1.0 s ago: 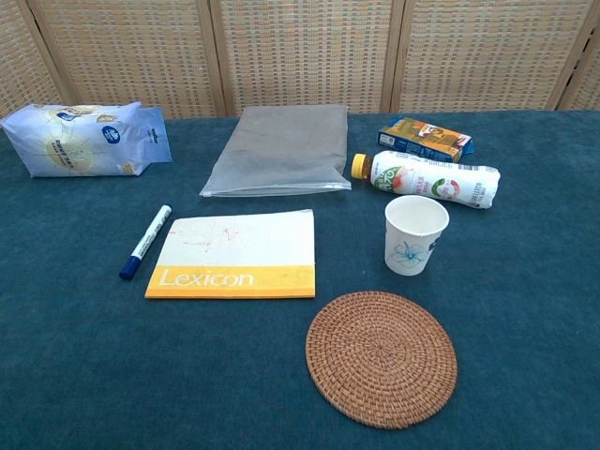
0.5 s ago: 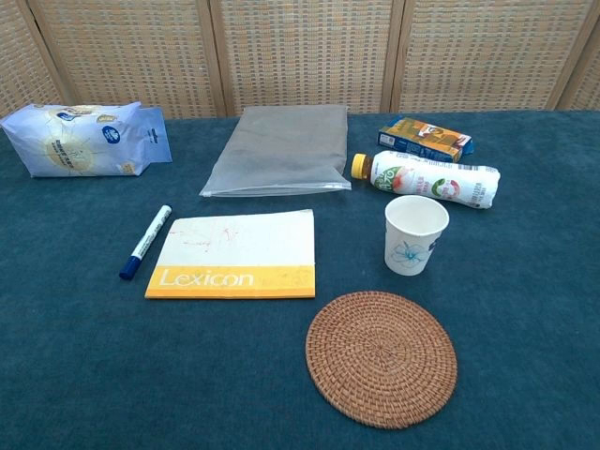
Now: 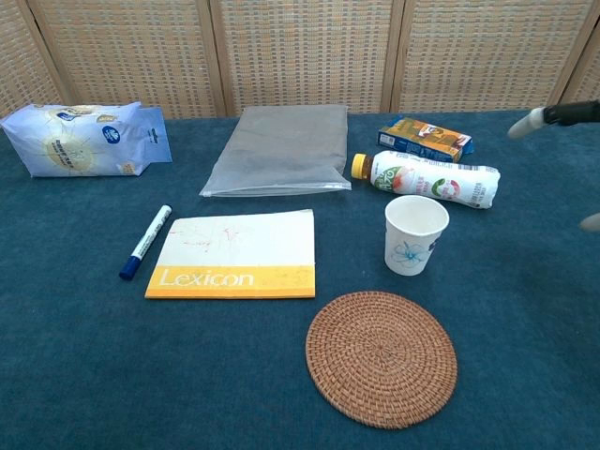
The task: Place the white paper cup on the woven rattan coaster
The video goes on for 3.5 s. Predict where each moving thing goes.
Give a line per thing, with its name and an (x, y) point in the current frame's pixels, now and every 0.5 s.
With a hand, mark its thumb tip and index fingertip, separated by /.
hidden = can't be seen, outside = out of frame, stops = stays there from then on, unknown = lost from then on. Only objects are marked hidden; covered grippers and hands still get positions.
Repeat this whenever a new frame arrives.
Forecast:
white paper cup: (414, 235) (414, 235) (418, 236) (407, 246) (399, 295) (394, 320) (381, 318) (378, 317)
robot hand: (582, 225)/(510, 135) (465, 252)/(401, 181) (427, 255)/(396, 214) (409, 259)/(386, 221) (409, 310)/(372, 270) (405, 336)/(364, 295) (406, 336)/(326, 254) (474, 272)/(380, 167)

